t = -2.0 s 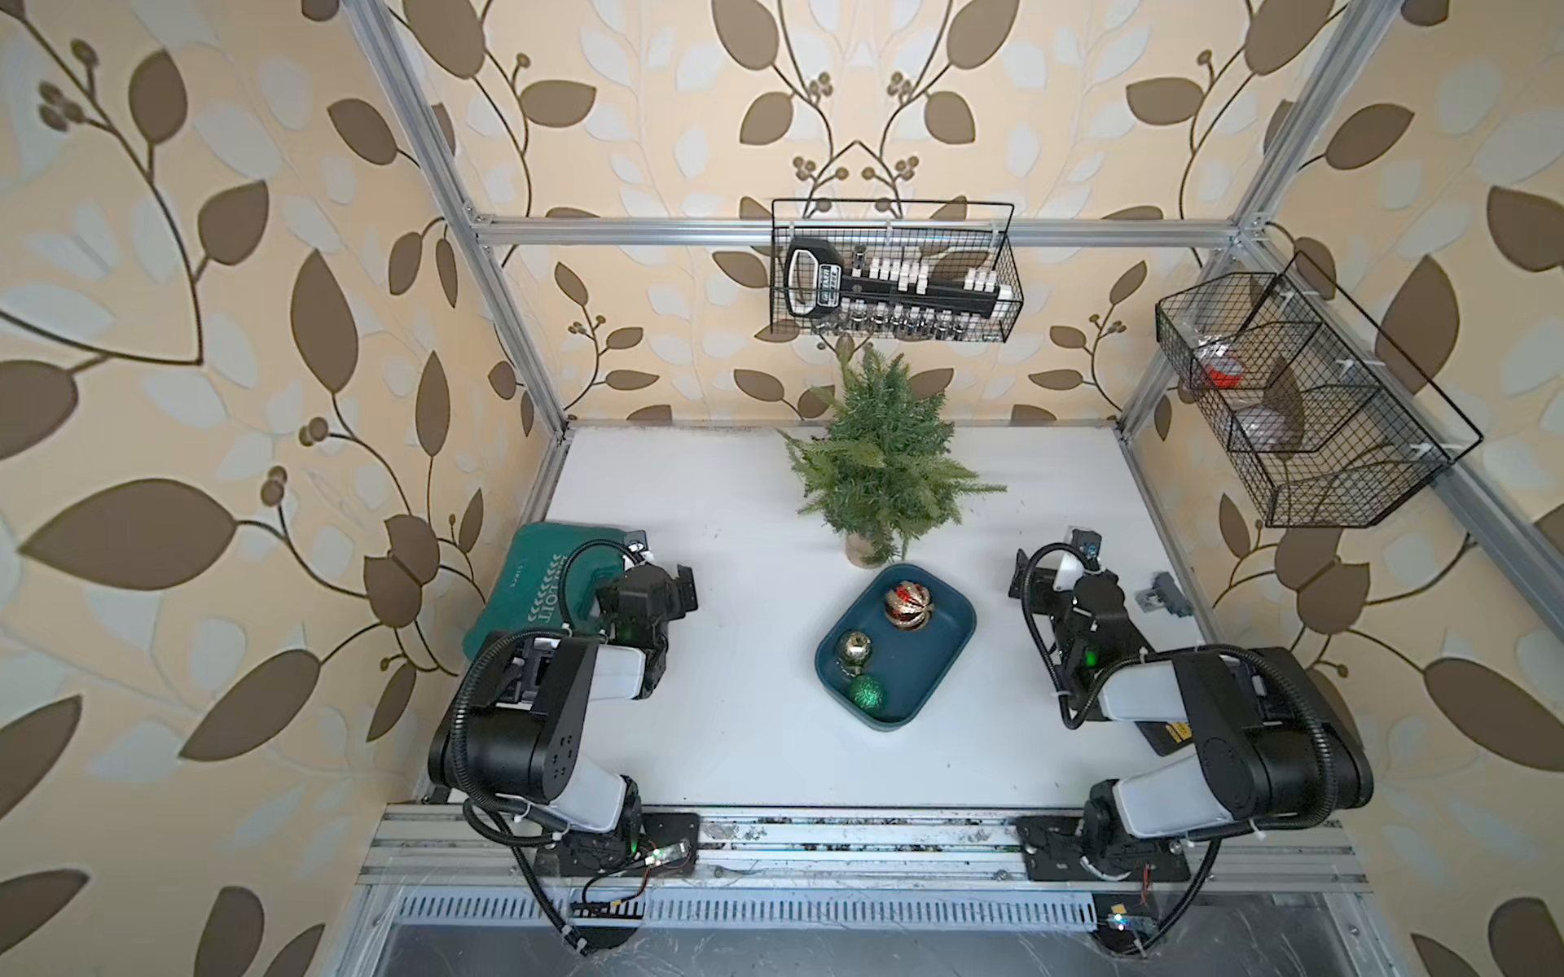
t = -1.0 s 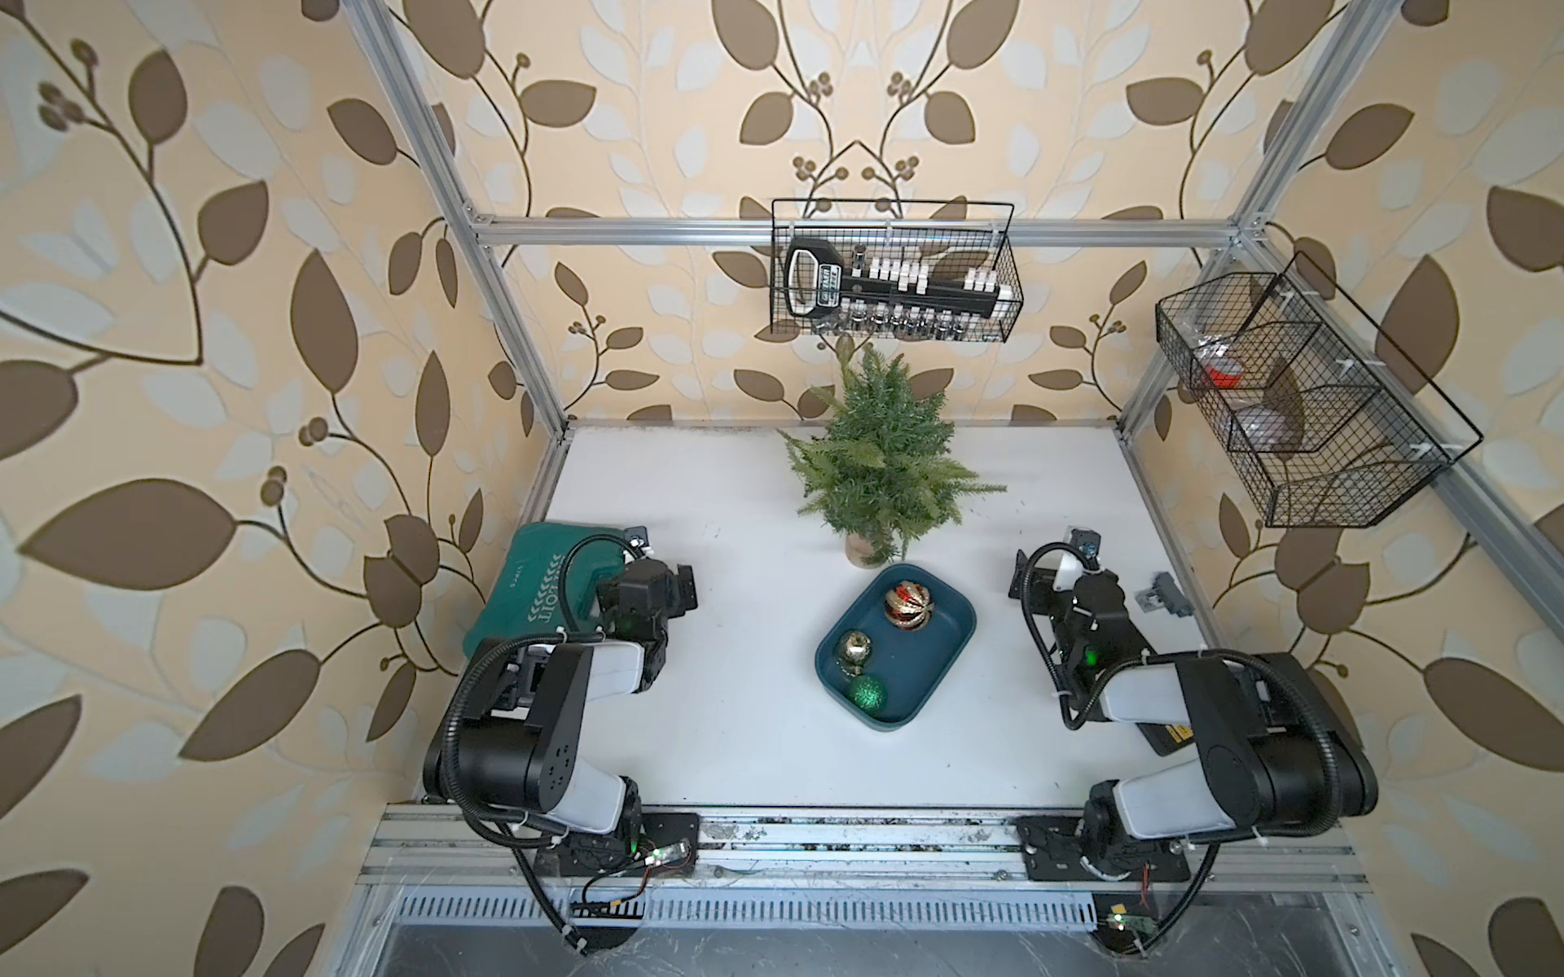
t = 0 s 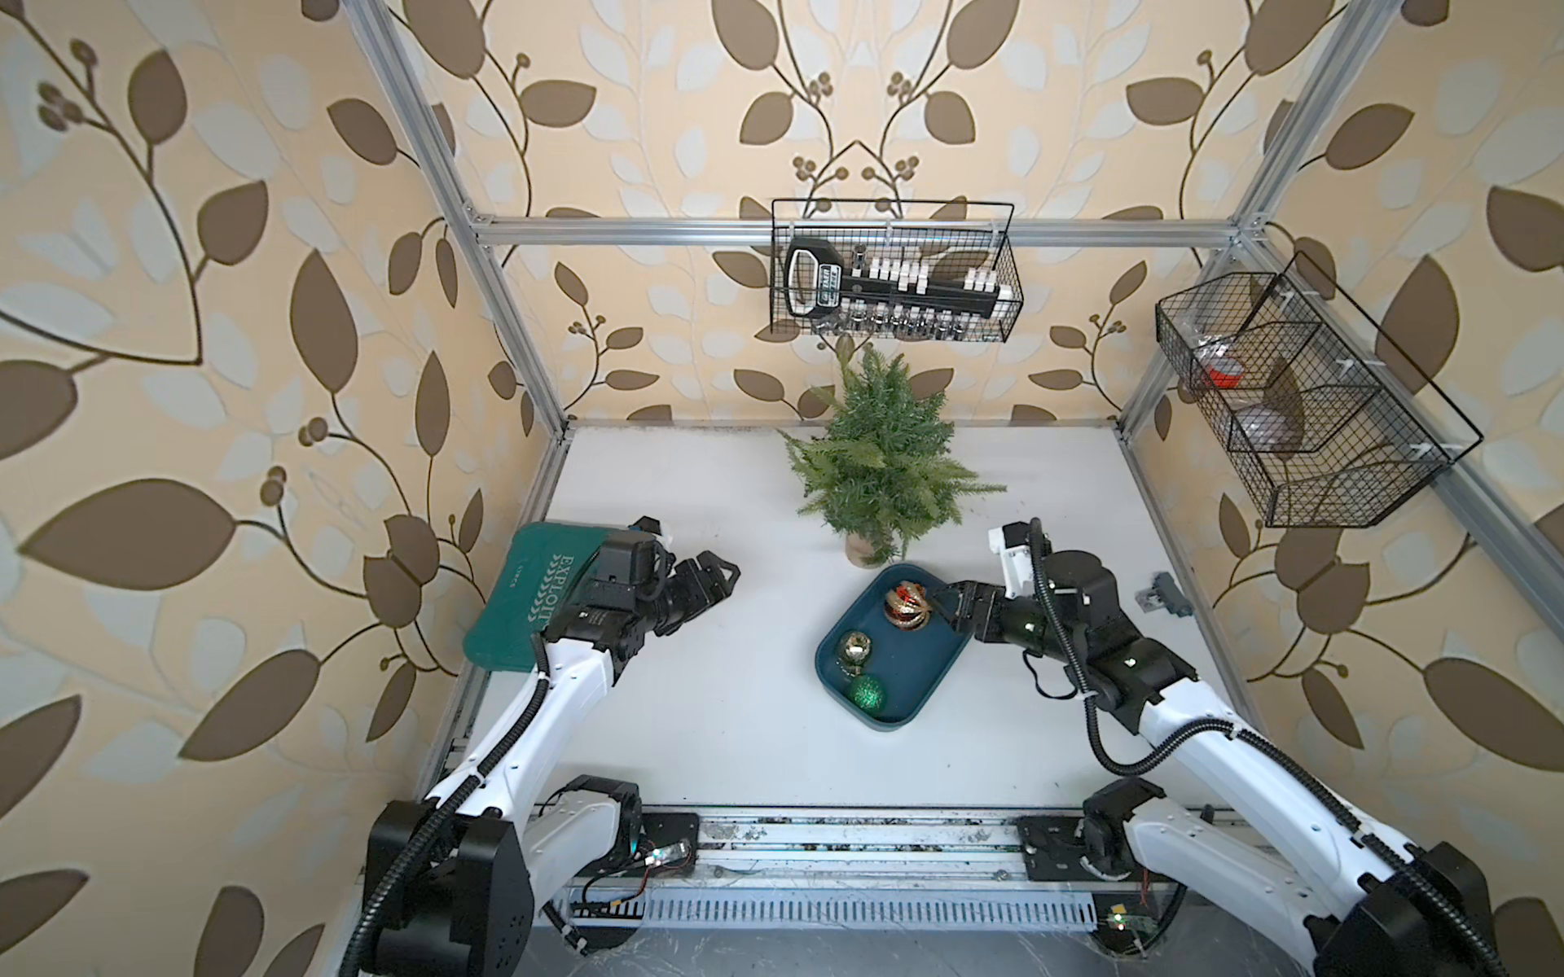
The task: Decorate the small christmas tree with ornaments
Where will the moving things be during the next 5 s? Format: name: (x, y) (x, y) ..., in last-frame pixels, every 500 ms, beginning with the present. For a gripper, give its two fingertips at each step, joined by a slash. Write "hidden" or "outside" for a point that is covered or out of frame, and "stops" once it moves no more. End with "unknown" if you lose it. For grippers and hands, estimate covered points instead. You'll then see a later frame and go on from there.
red and gold striped ornament: (907, 603) (907, 603) (908, 605) (910, 609) (923, 605) (941, 591) (955, 552) (934, 520) (921, 518) (931, 510) (936, 508)
robot's left gripper: (700, 596)/(737, 572) (771, 634)/(800, 622) (802, 653)/(825, 646) (812, 662)/(833, 655) (811, 661)/(835, 654) (807, 625)/(833, 619) (829, 560)/(854, 558) (847, 525)/(870, 532) (870, 535)/(881, 539) (877, 552)/(879, 554) (875, 553)/(879, 557)
robot's right gripper: (926, 594)/(960, 598) (903, 613)/(940, 621) (899, 604)/(940, 615) (892, 609)/(934, 622) (897, 611)/(933, 622) (925, 601)/(958, 606) (930, 559)/(958, 549) (916, 529)/(934, 515) (910, 530)/(915, 516) (922, 516)/(926, 508) (927, 515)/(929, 507)

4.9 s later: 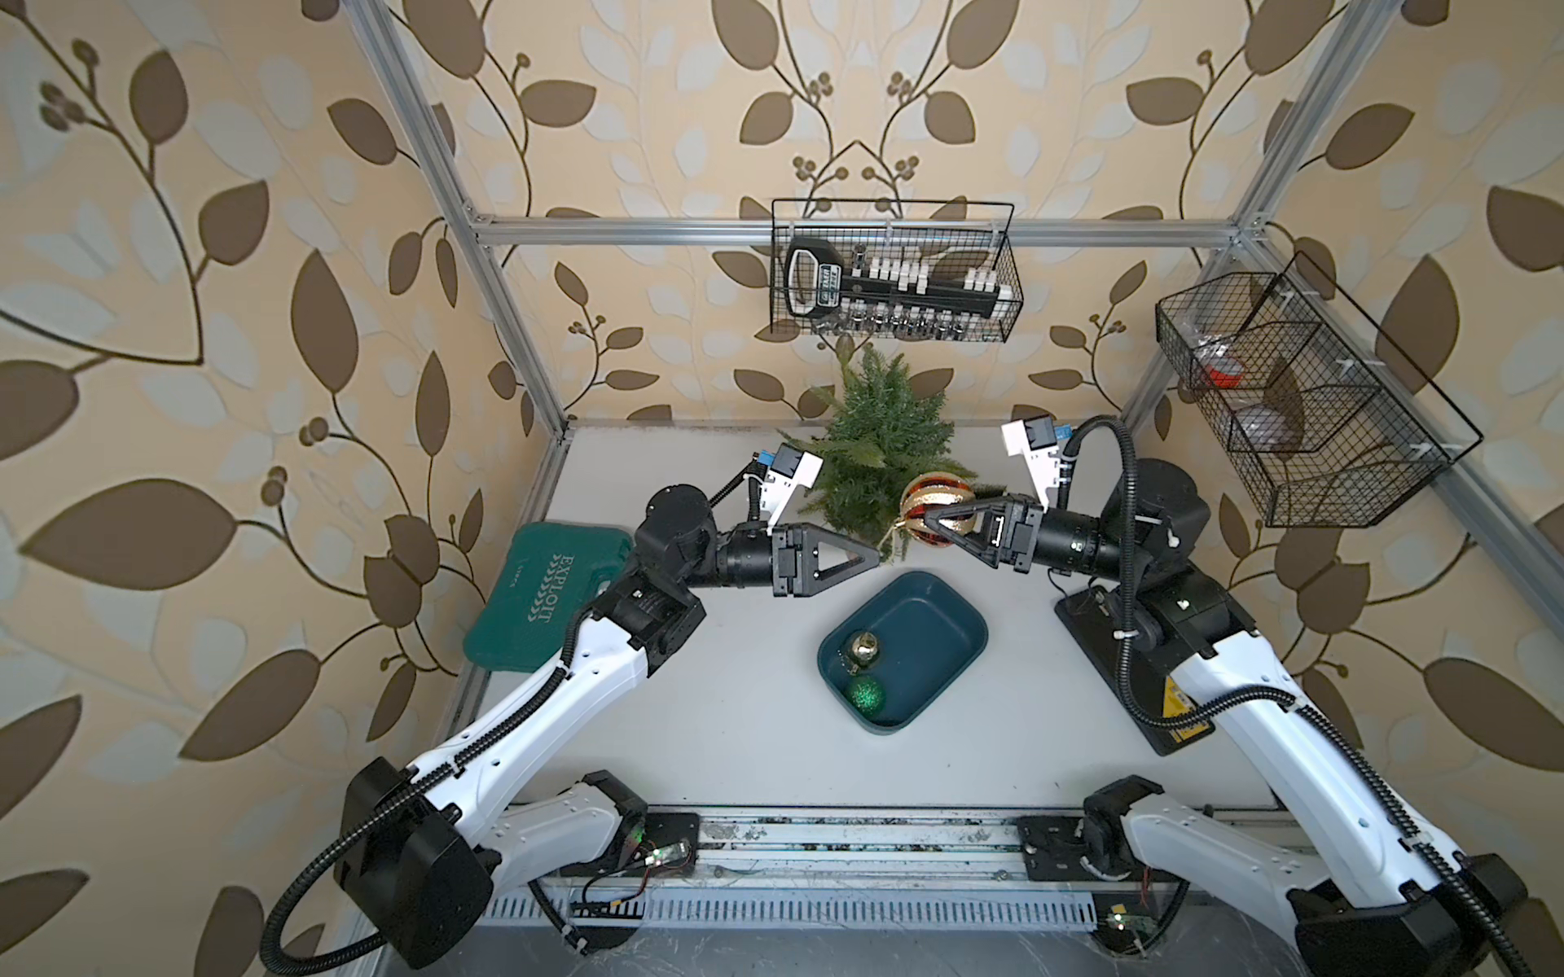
red and gold striped ornament: (936, 508) (936, 508) (938, 497) (938, 473) (939, 454) (943, 442) (946, 444) (943, 440) (943, 446) stops
robot's left gripper: (874, 553)/(878, 558) (884, 558)/(886, 559) (869, 533)/(869, 534) (874, 497)/(875, 498) (870, 480)/(871, 480) stops
robot's right gripper: (927, 515)/(929, 507) (927, 514)/(928, 506) (927, 506)/(932, 499) (924, 475)/(935, 471) (922, 454)/(935, 453) (927, 442)/(939, 440) (930, 442)/(942, 442) (927, 437)/(938, 437) (928, 447)/(939, 447) (935, 458)/(945, 456) (922, 457)/(934, 454)

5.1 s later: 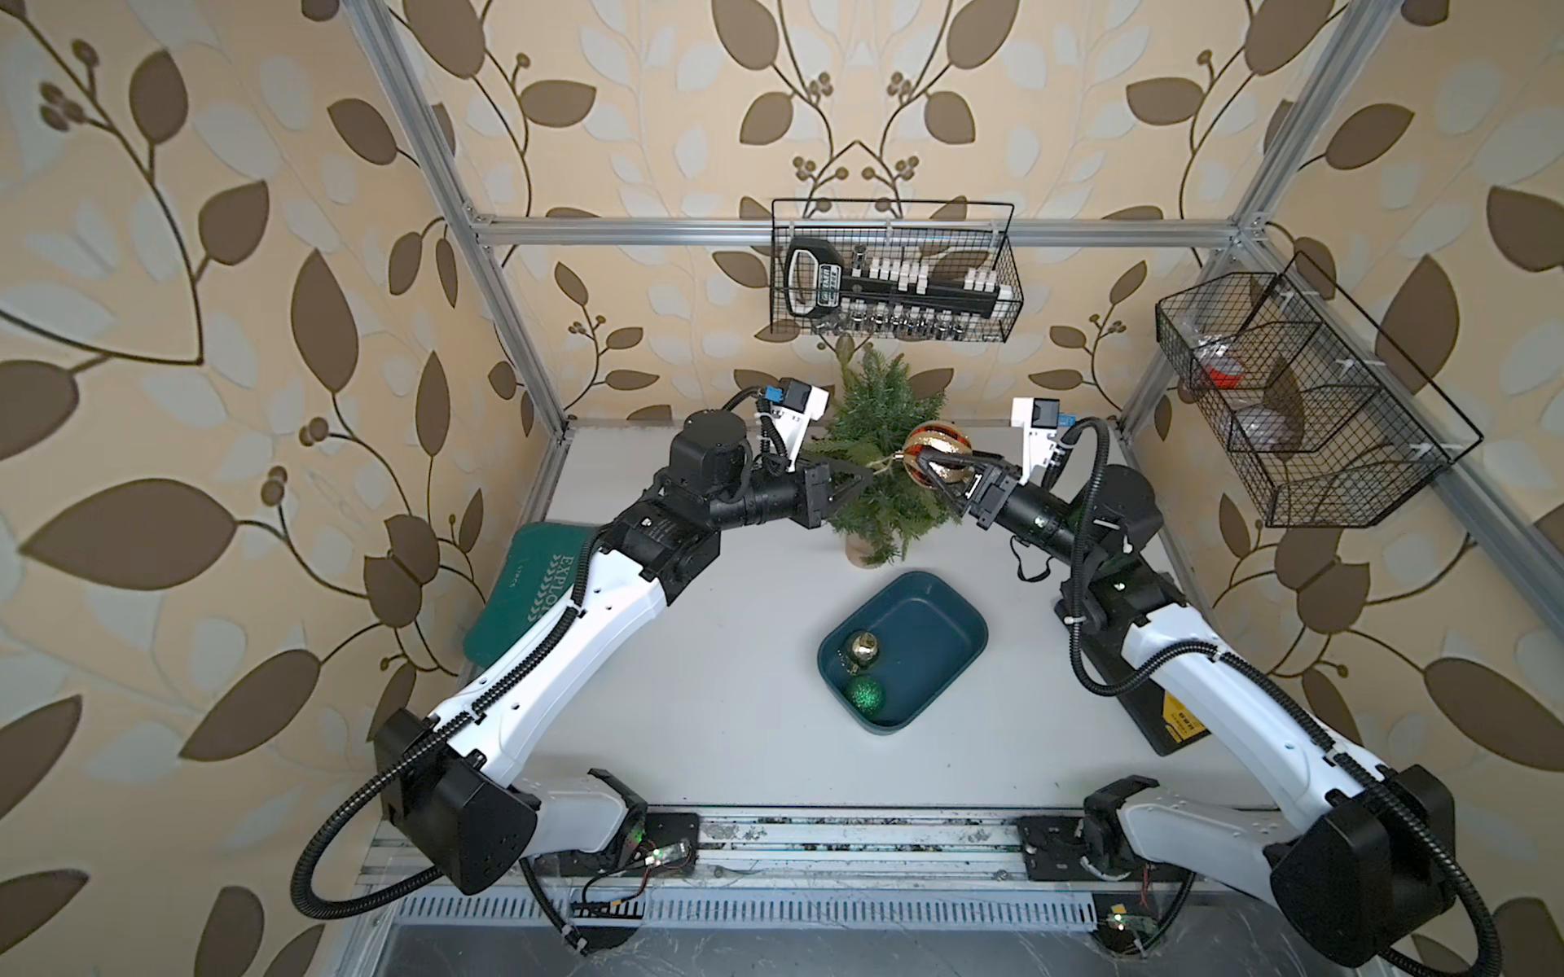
red and gold striped ornament: (938, 454) (941, 442) (941, 444) (941, 447) (944, 449) (944, 453) (938, 462) (932, 468) (927, 473) (907, 512) (908, 526)
robot's right gripper: (921, 455)/(934, 452) (923, 442)/(934, 436) (924, 443)/(936, 436) (926, 449)/(937, 442) (933, 448)/(941, 440) (928, 452)/(937, 446) (926, 465)/(934, 461) (928, 476)/(933, 470) (914, 473)/(924, 471) (909, 473)/(923, 469) (921, 486)/(940, 480)

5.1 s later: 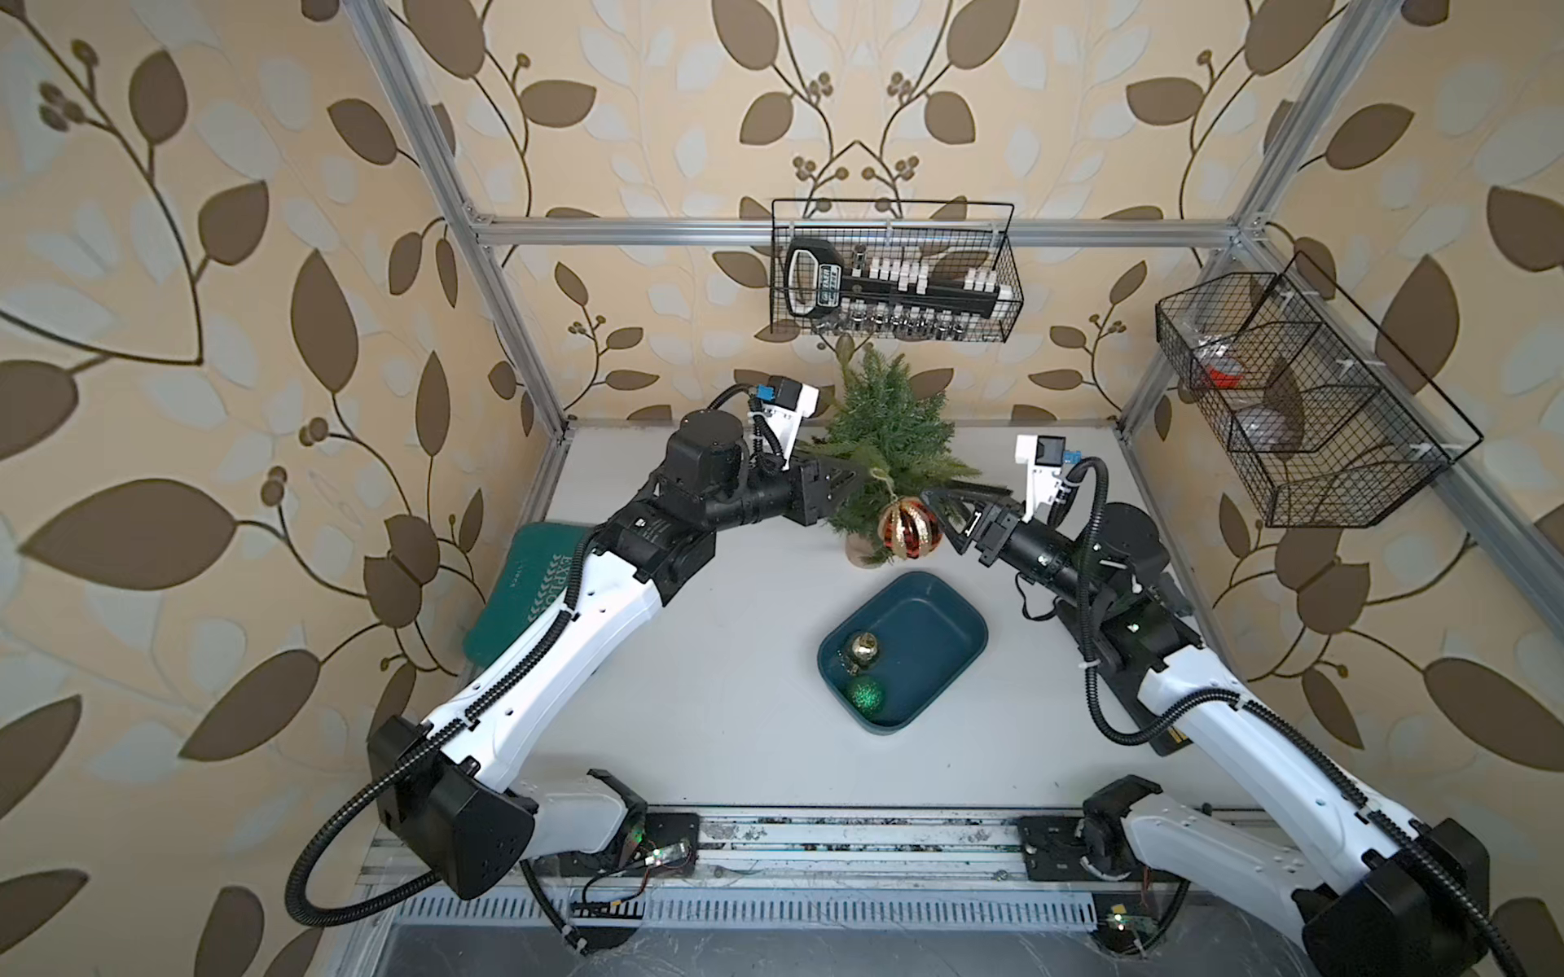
red and gold striped ornament: (909, 528) (863, 523) (859, 523) (866, 523) stops
small gold ornament: (863, 647) (863, 647) (863, 647) (863, 647) (861, 647) (861, 644) (879, 632) (929, 586) (946, 476) (938, 379) (930, 352)
robot's left gripper: (850, 467)/(864, 471) (825, 479)/(854, 488) (788, 531)/(826, 541) (767, 594)/(806, 594) (766, 598)/(805, 597) (768, 597)/(806, 595) (770, 596)/(808, 594) (803, 549)/(831, 552) (831, 472)/(857, 476) (837, 437)/(863, 437) (822, 428)/(852, 426)
robot's right gripper: (923, 491)/(943, 485) (943, 538)/(973, 533) (897, 621)/(931, 616) (859, 660)/(897, 656) (851, 657)/(887, 656) (847, 653)/(877, 652) (860, 632)/(885, 629) (915, 606)/(938, 596) (936, 470)/(966, 466) (926, 372)/(956, 374) (908, 359)/(936, 363)

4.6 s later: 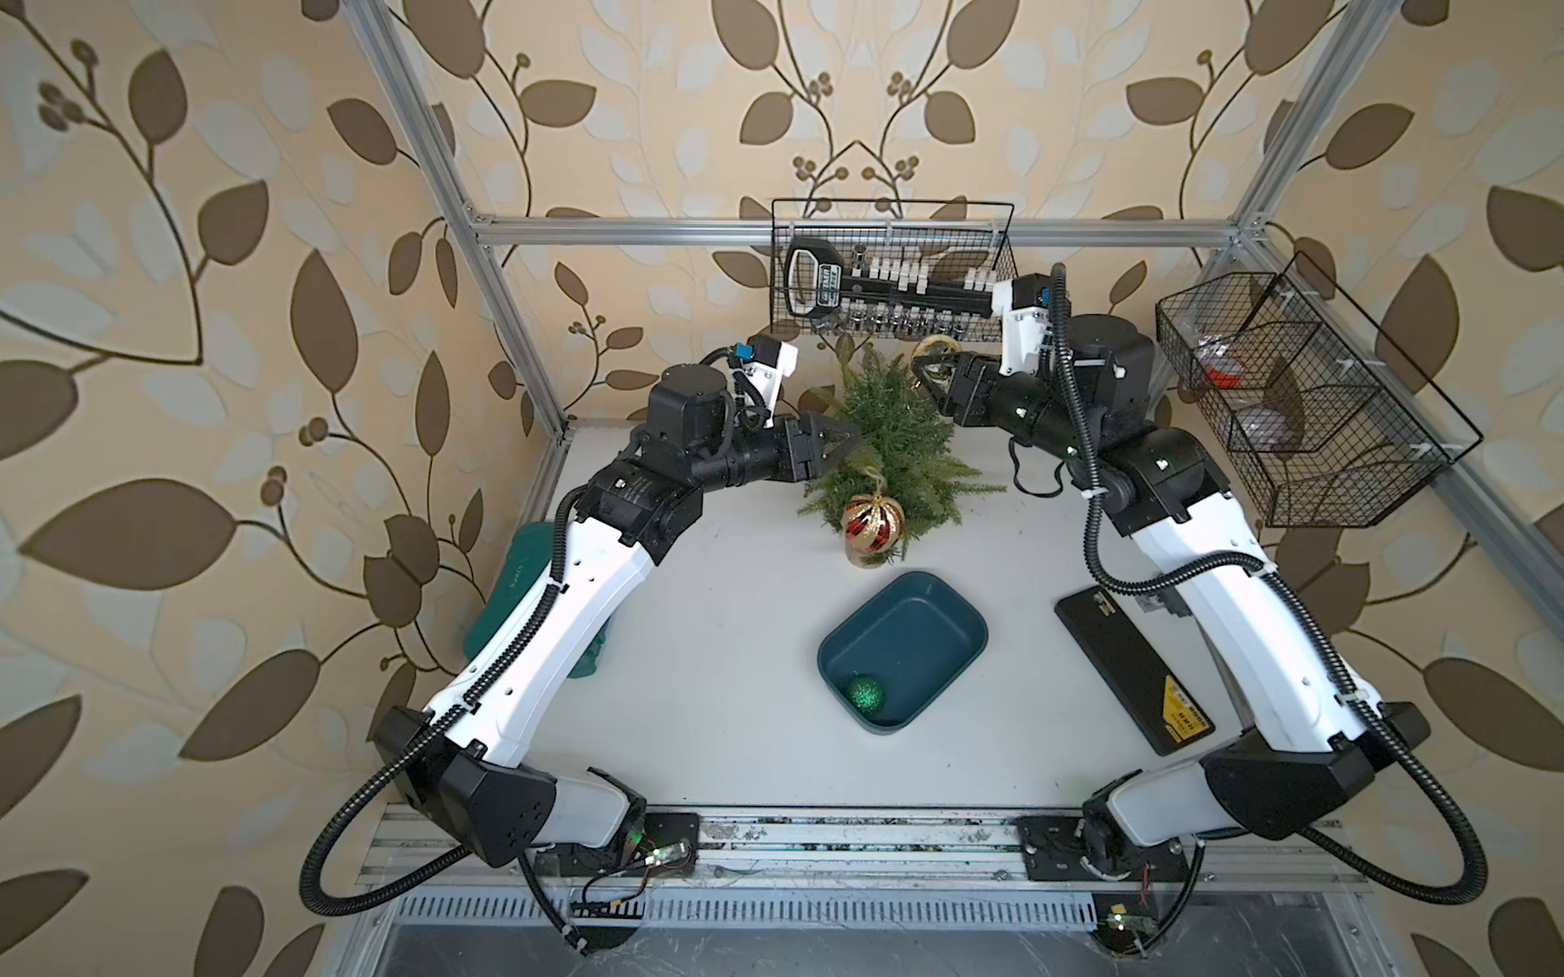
small gold ornament: (936, 359) (928, 350) (929, 344) (941, 359) (954, 376) (941, 407) (919, 442) stops
robot's left gripper: (831, 434)/(858, 434) (822, 427)/(852, 425) (821, 427)/(851, 424) (824, 428)/(854, 425) (825, 430)/(855, 426) (825, 433)/(855, 429) (813, 459)/(844, 455) (771, 538)/(808, 536) (760, 615)/(796, 607) stops
robot's right gripper: (919, 363)/(948, 365) (908, 356)/(935, 361) (913, 343)/(940, 350) (926, 351)/(952, 359) (939, 373)/(965, 383) (934, 391)/(966, 405) (956, 411)/(990, 423) (933, 577)/(967, 575) (876, 689)/(912, 680) (859, 695)/(895, 686) (861, 695)/(902, 682)

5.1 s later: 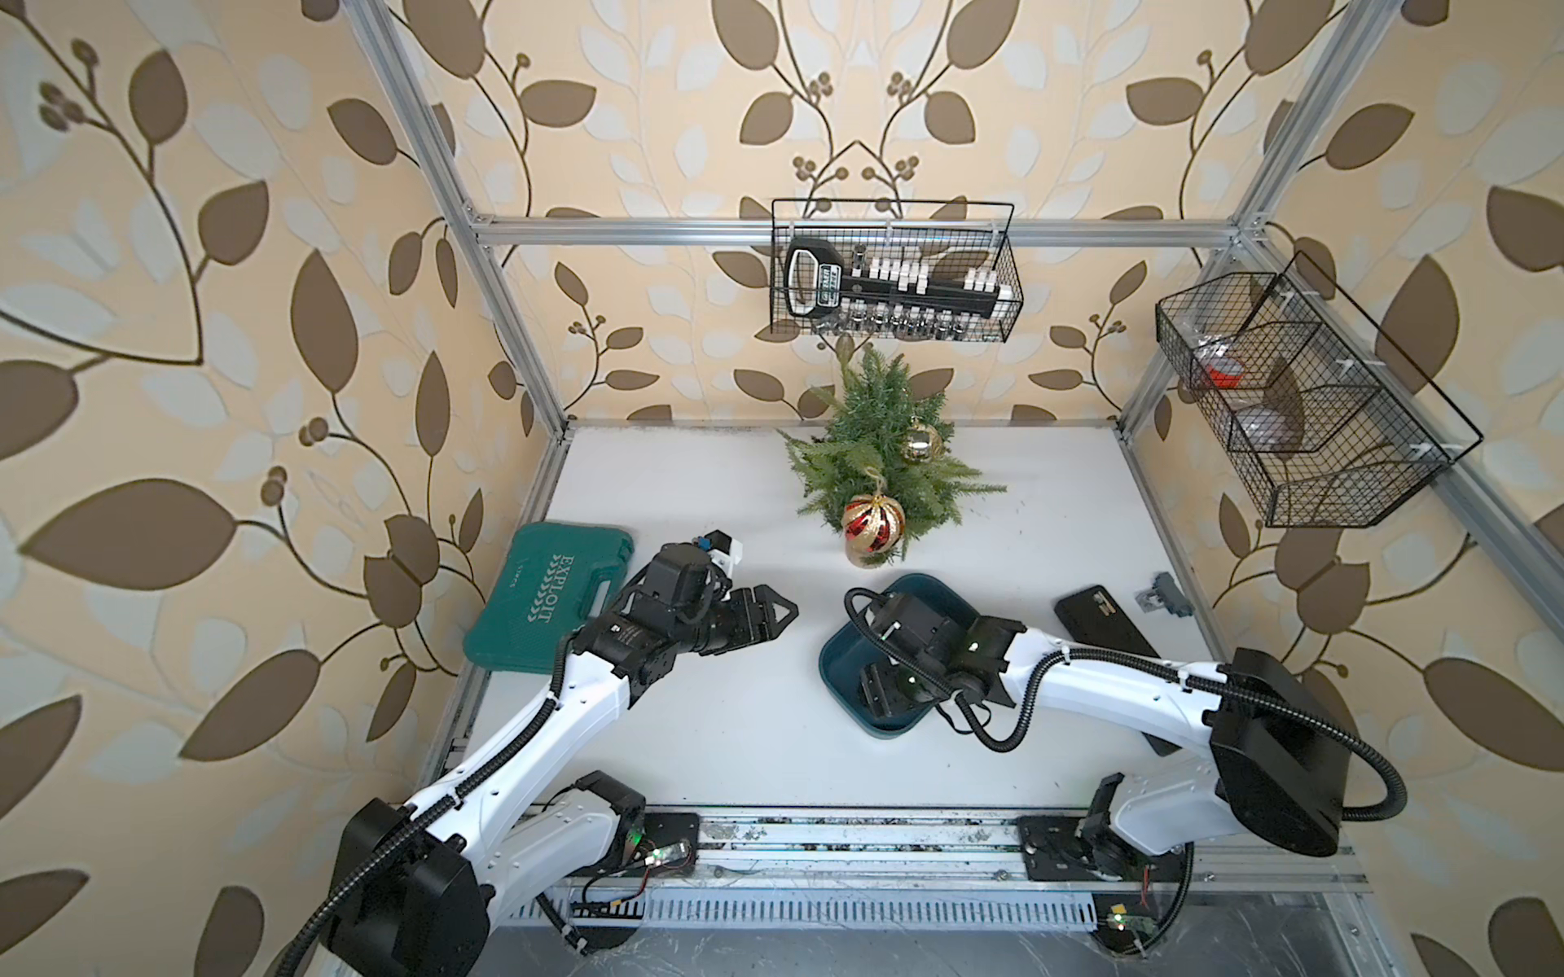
green glitter ornament: (875, 691) (875, 696) (901, 652) (936, 584) (974, 496) (984, 435) (973, 394) (961, 381) stops
robot's left gripper: (761, 622)/(796, 612) (762, 621)/(797, 610) (768, 614)/(802, 604) (789, 565)/(817, 562) (816, 472)/(841, 470) (825, 456)/(854, 451) (805, 449)/(836, 441) stops
robot's right gripper: (862, 697)/(903, 683) (864, 701)/(900, 688) (869, 664)/(900, 653) (912, 602)/(938, 592) (959, 488)/(975, 487) (970, 431)/(983, 438) (953, 387)/(964, 400) (946, 372)/(954, 385) (940, 373)/(947, 388) (944, 370)/(952, 386) (949, 363)/(957, 380)

